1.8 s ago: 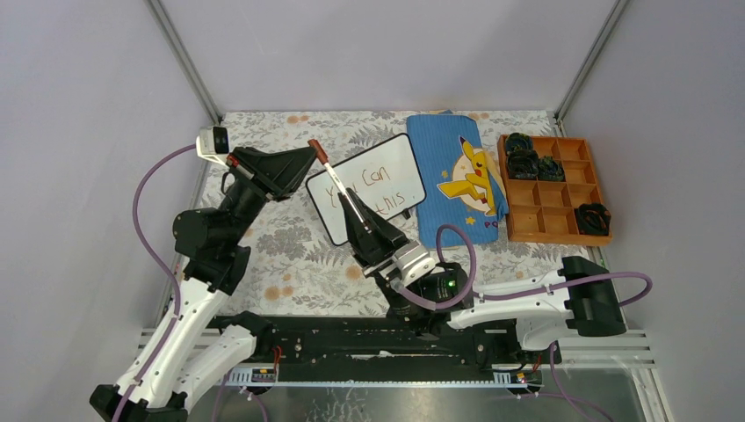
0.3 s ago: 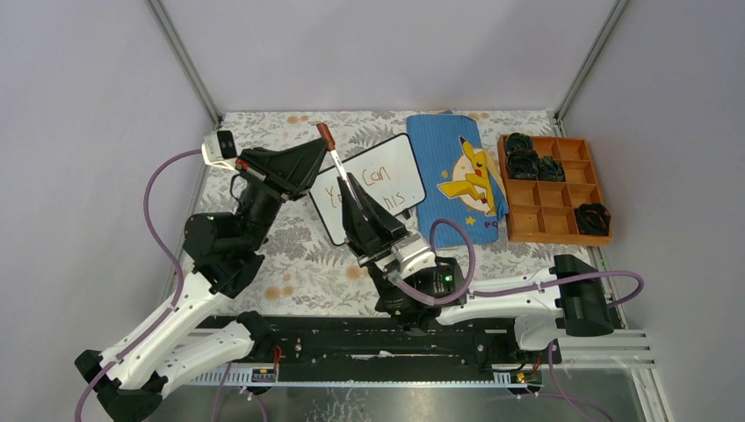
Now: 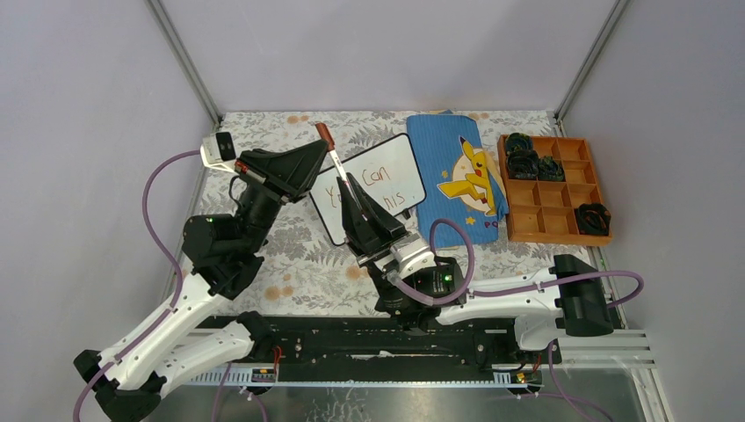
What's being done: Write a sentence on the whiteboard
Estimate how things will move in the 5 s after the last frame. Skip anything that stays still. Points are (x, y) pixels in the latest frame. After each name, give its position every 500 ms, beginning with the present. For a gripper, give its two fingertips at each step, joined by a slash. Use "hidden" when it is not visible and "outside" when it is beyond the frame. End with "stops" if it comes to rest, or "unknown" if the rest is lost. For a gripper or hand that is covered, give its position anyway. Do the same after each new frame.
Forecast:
white marker with red cap: (342, 170) (343, 168) (345, 167) (368, 179) (356, 191) (355, 192) (355, 191) (354, 190) (351, 188) (355, 183) (359, 181)
robot's left gripper: (336, 145)/(336, 145) (335, 147)/(335, 147) (364, 177)/(356, 180) (328, 151)/(327, 157) (347, 151)/(351, 155) (336, 151)/(337, 154) (343, 153)/(343, 154) (349, 154)/(349, 154) (347, 149)/(347, 149) (347, 172)/(345, 173) (346, 178)/(346, 180)
robot's right gripper: (341, 174)/(346, 172) (341, 174)/(346, 172) (343, 170)/(348, 167) (371, 183)/(376, 180) (358, 197)/(362, 193) (359, 196)/(363, 193) (358, 197)/(361, 193) (358, 194)/(362, 191) (352, 190)/(357, 187) (350, 189)/(354, 186) (361, 187)/(366, 184)

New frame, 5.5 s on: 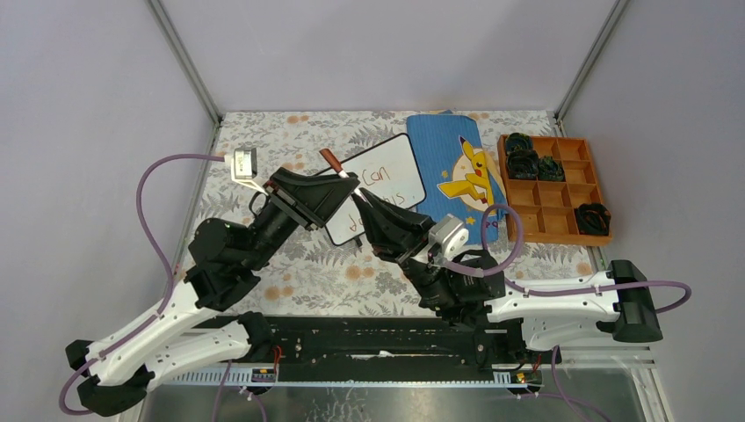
white marker with red cap: (353, 187) (352, 187) (335, 187) (313, 201) (298, 227) (293, 243) stops
robot's left gripper: (360, 177)/(361, 180) (358, 177)/(358, 177) (346, 176)/(346, 176) (311, 186)/(311, 186) (320, 219)/(320, 219) (295, 237)/(295, 237) (294, 238)/(294, 238) (295, 234)/(297, 233) (294, 233)/(301, 230) (287, 233)/(302, 225) (271, 220)/(296, 204)
robot's right gripper: (355, 191)/(359, 188) (352, 194)/(356, 191) (334, 219)/(367, 186) (375, 233)/(409, 201) (388, 257)/(421, 234) (396, 261)/(428, 240) (403, 260)/(436, 241) stops

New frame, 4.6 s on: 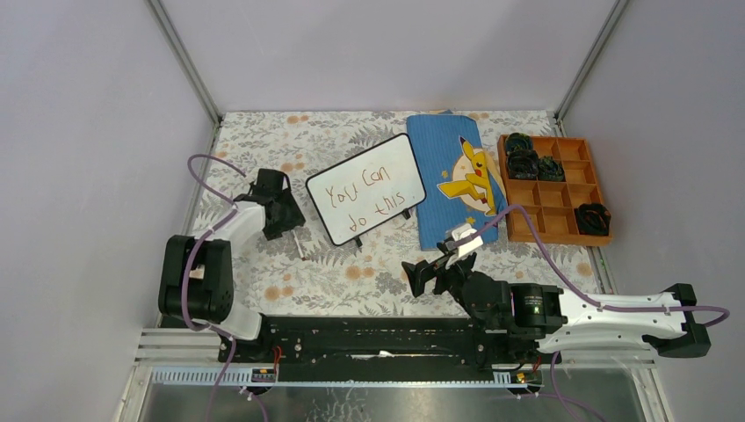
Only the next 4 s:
robot's left gripper: (284, 232)/(301, 223) (268, 215)/(293, 199) (280, 201)/(309, 192) (280, 177)/(312, 170) (300, 145)/(335, 146) (302, 136)/(337, 123) (300, 162)/(336, 156) (269, 68)/(311, 67) (279, 79)/(321, 75)
robot's right gripper: (403, 261)/(437, 243) (398, 259)/(433, 242) (392, 206)/(431, 204) (454, 132)/(491, 146) (485, 116)/(529, 125) (475, 129)/(518, 142) (476, 145)/(519, 153) (497, 73)/(546, 83) (455, 95)/(507, 101)

